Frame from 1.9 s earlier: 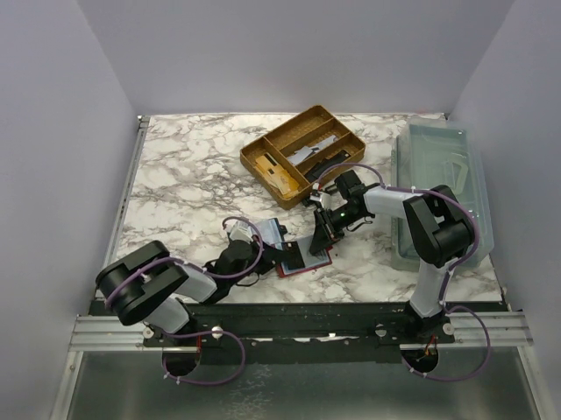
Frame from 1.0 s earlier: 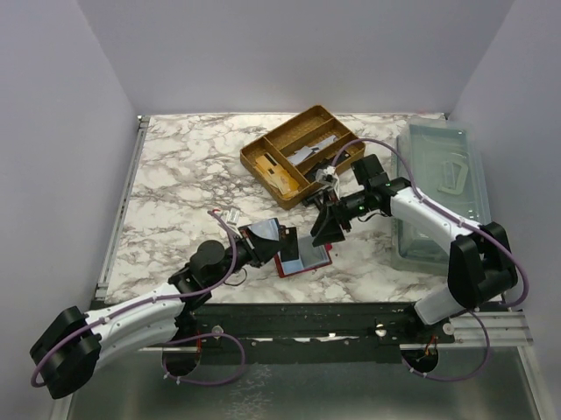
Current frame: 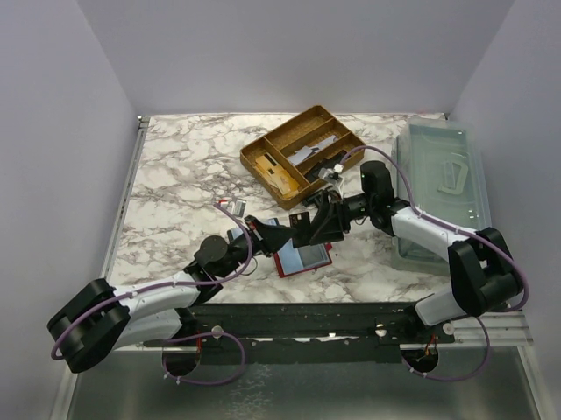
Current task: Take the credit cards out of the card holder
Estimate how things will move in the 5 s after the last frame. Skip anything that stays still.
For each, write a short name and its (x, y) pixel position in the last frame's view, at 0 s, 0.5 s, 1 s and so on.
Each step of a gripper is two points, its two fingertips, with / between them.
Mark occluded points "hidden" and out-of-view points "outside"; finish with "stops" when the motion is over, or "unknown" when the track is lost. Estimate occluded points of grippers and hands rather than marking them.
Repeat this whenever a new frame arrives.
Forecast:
black credit card: (301, 229) (302, 226) (304, 211) (309, 187) (318, 174) stops
robot's left gripper: (296, 229)/(296, 229) (297, 226)/(297, 226) (294, 223)/(300, 226) (266, 218)/(286, 219) (252, 226)/(279, 236) (245, 222)/(273, 232) (243, 222)/(272, 231) (242, 222)/(271, 231) (241, 221)/(270, 230) (253, 230)/(278, 237) (277, 251)/(292, 247)
robot's right gripper: (310, 242)/(306, 235) (309, 235)/(308, 234) (308, 226)/(308, 226) (320, 188)/(320, 188) (345, 170)/(345, 170) (344, 158)/(344, 158) (338, 156)/(338, 156) (334, 153)/(333, 152) (331, 140)/(330, 132) (314, 180)/(320, 164) (313, 238)/(316, 232)

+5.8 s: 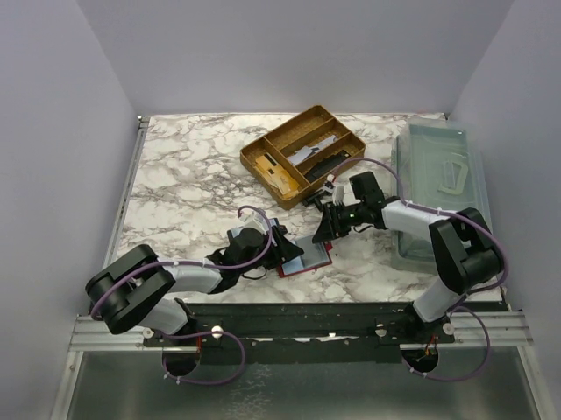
red card holder: (302, 255) (302, 255) (302, 255) (302, 255) (302, 255) (302, 255) (299, 250) (298, 244) (297, 240) (291, 236) (283, 235)
black credit card: hidden hidden hidden hidden hidden (292, 254) (294, 247) (298, 242) (302, 237) (304, 235) (311, 226)
robot's left gripper: (292, 255)/(302, 251) (292, 255)/(303, 251) (293, 256)/(304, 251) (291, 257)/(305, 251) (285, 259)/(298, 252) (290, 255)/(290, 255) (290, 250)/(290, 250) (296, 243)/(296, 243) (301, 241)/(301, 241) (295, 237)/(295, 237) (289, 237)/(289, 237)
robot's right gripper: (313, 241)/(316, 240) (312, 244)/(317, 242) (309, 246)/(313, 245) (303, 253)/(305, 254) (299, 254)/(300, 256) (300, 249)/(303, 248) (303, 244)/(306, 244) (306, 239)/(307, 239) (309, 238)/(309, 238) (310, 238)/(310, 238) (315, 233)/(315, 233)

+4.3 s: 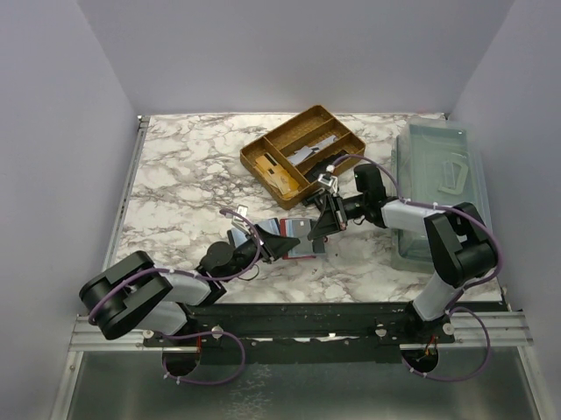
red card holder: (296, 238) (281, 233) (289, 237) (298, 239) (296, 248) (295, 256) stops
black credit card: (302, 236) (309, 232) (318, 207) (329, 179) (333, 167) (331, 164) (329, 164) (325, 167) stops
robot's left gripper: (298, 238)/(298, 238) (290, 236)/(290, 236) (287, 240)/(287, 240) (304, 231)/(304, 231) (296, 259)/(296, 259) (288, 266)/(289, 266) (286, 266)/(287, 265) (285, 259)/(286, 258) (271, 253)/(284, 250) (243, 224)/(269, 223) (214, 179)/(239, 172)
robot's right gripper: (310, 237)/(310, 237) (314, 234)/(314, 234) (319, 219)/(319, 219) (334, 181)/(334, 181) (335, 167)/(335, 167) (331, 166)/(331, 166) (327, 166)/(327, 166) (326, 163)/(330, 166) (326, 161)/(330, 160) (361, 179)/(372, 157) (384, 176)/(404, 154)

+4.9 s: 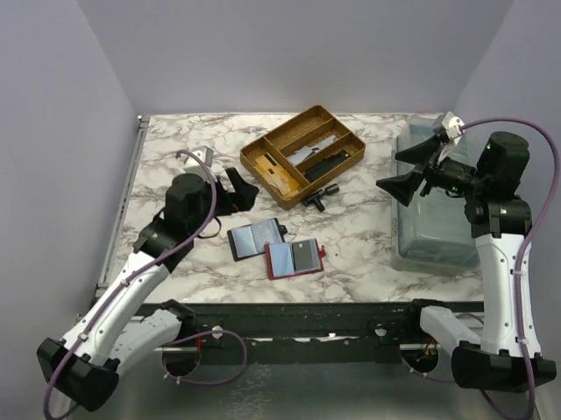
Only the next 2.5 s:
robot's left gripper: (229, 193)/(257, 190) (202, 167)/(227, 161) (206, 175)/(229, 170) (207, 179)/(230, 175) stops
robot's right gripper: (377, 181)/(395, 156) (394, 167)/(418, 148) (399, 161)/(423, 150) (403, 161)/(428, 151) stops

